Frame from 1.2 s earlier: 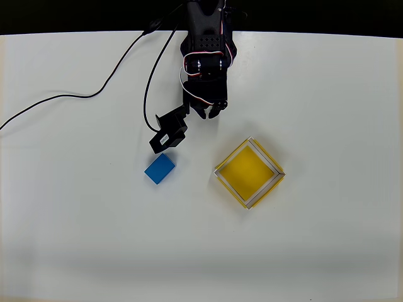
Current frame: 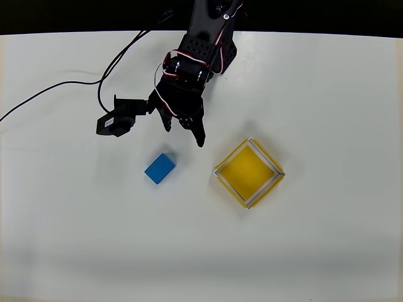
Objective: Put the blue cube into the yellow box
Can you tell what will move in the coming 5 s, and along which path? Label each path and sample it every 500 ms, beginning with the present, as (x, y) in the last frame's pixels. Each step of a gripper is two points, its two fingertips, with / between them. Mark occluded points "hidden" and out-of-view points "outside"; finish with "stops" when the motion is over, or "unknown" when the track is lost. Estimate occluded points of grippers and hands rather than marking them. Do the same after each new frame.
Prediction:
blue cube: (160, 169) (160, 169) (160, 169) (160, 169) (160, 169) (160, 169) (166, 172) (180, 187) (219, 213) (256, 198) (256, 187)
gripper: (170, 132)/(196, 147) (128, 137)/(151, 170) (124, 152)/(143, 187) (144, 154)/(160, 189) (147, 157)/(164, 186) (151, 164)/(163, 180) (155, 168)/(165, 180) (163, 186)/(177, 196) (208, 219)/(226, 223) (253, 205)/(271, 204) (247, 191)/(264, 190)

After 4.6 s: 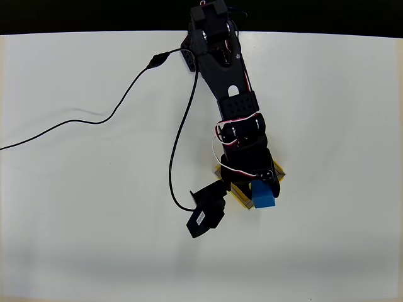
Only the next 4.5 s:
blue cube: (263, 193) (254, 185) (251, 181) (248, 179) stops
gripper: (254, 200)/(272, 199) (246, 189)/(263, 189) (242, 184)/(260, 185) (240, 187)/(262, 186) (236, 209)/(243, 208) (203, 181)/(203, 181) (198, 144)/(198, 144) (197, 123)/(197, 123) (201, 117)/(201, 117) (202, 117)/(202, 117)

